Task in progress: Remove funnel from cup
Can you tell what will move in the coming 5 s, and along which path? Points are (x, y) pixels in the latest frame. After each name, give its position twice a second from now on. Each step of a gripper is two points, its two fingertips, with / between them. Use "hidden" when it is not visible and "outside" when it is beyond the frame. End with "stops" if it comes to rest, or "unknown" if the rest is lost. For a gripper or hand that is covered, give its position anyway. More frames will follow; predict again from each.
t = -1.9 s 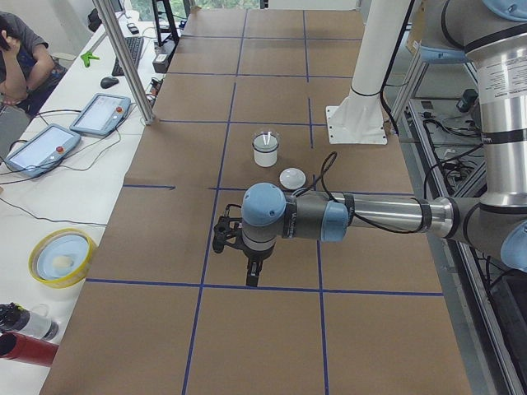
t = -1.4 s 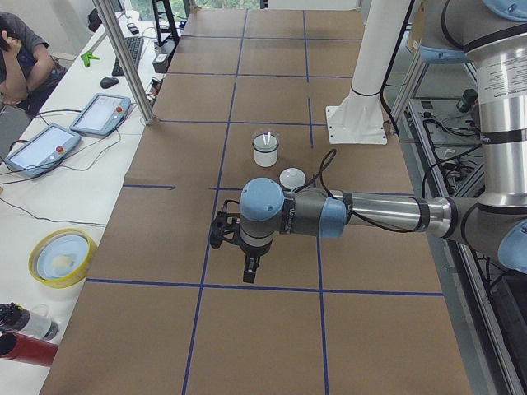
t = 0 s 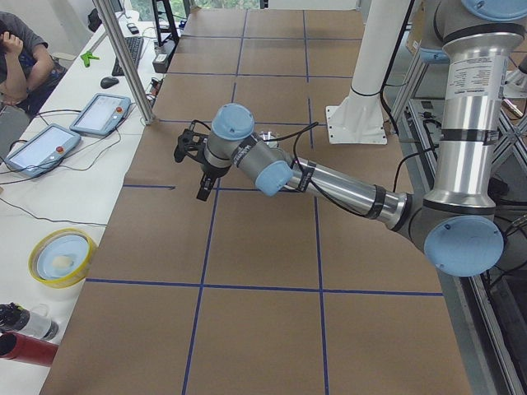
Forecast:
clear glass funnel: (266, 138) hidden hidden (266, 138) (266, 138) (266, 138) (265, 132) (250, 121) (220, 129) (189, 144) (186, 158)
robot's left gripper: (202, 196)/(212, 171) (216, 152)/(220, 130) (239, 131)/(238, 113) (258, 133)/(257, 117) (265, 135)/(264, 122) (266, 133)/(266, 132) (266, 123)/(266, 122) (249, 108)/(249, 107) (212, 106)/(211, 105) (181, 135)/(181, 134) (176, 155)/(176, 154)

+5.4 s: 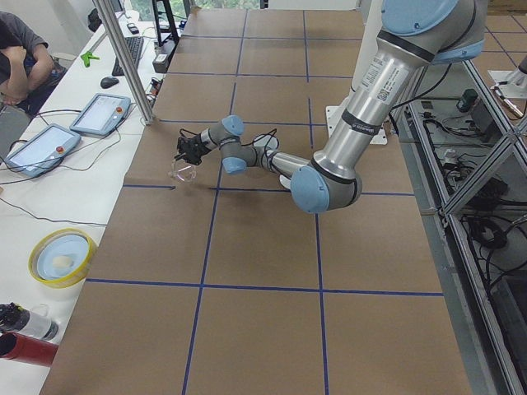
robot's left gripper: (178, 160)/(177, 159) (182, 157)/(174, 143) (203, 150)/(196, 129) (249, 168)/(245, 145) (285, 179)/(282, 159) (286, 172)/(282, 155) (289, 173)/(285, 157) (293, 181)/(289, 165) (296, 183)/(293, 167) stops

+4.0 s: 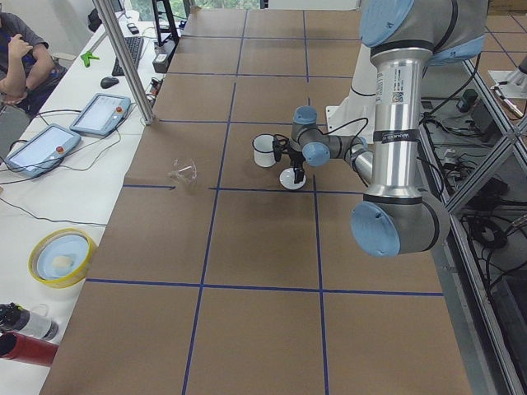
white round lid: (292, 178) (292, 178) (292, 178) (292, 178) (292, 177) (288, 174) (281, 169) (276, 154) (272, 132) (269, 133) (265, 136)
robot's left gripper: (296, 183)/(293, 166) (297, 181)/(294, 166) (296, 181)/(294, 167) (296, 180)/(293, 168) (294, 178)/(293, 171) (291, 177)/(290, 170) (283, 172)/(282, 166) (282, 155)/(281, 148) (275, 130)/(273, 124) (271, 128)/(269, 123) (268, 133)/(266, 128)

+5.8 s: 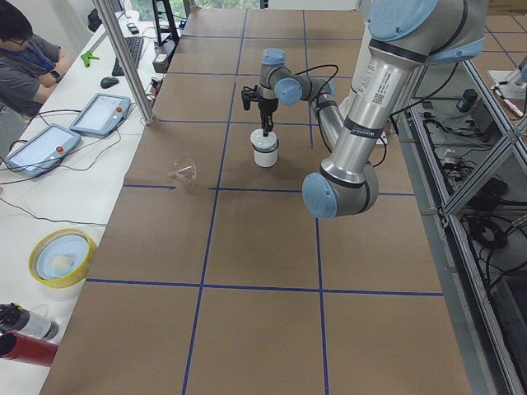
robot's left gripper: (266, 137)/(264, 131) (266, 138)/(265, 132) (267, 138)/(266, 133) (266, 140)/(265, 134) (266, 140)/(264, 131) (263, 133)/(261, 118) (234, 148)/(239, 131) (215, 210)/(226, 188) (236, 276)/(244, 248) (242, 290)/(248, 259) (244, 295)/(248, 263)

